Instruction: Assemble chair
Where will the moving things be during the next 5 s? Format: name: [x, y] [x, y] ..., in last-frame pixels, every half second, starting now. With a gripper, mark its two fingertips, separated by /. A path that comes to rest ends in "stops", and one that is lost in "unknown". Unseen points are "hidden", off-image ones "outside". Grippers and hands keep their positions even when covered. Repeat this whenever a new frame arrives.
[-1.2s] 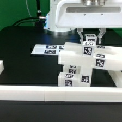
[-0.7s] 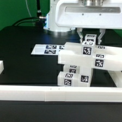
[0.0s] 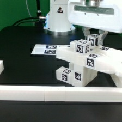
white cube chair nut with tags: [94, 40] [95, 41] [95, 41] [95, 41] [95, 41] [96, 41] [96, 41] [98, 41] stops
gripper: [90, 42]/[97, 44] [85, 41]/[106, 44] [83, 43]/[106, 43] [87, 43]/[102, 43] [90, 43]/[99, 43] [91, 43]/[101, 44] [93, 43]/[100, 44] [95, 43]/[99, 45] [92, 41]/[105, 46] [87, 42]/[109, 44] [86, 43]/[109, 43]

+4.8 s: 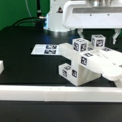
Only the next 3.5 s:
white cube chair nut with tags: [98, 41] [98, 41] [97, 41] [99, 41] [99, 40] [101, 41] [102, 41] [102, 41]
gripper: [87, 43]/[110, 44] [91, 43]/[103, 43] [93, 43]/[102, 44] [95, 43]/[103, 44] [96, 42]/[102, 44] [100, 43]/[102, 45] [101, 42]/[103, 46] [105, 32]/[110, 36]

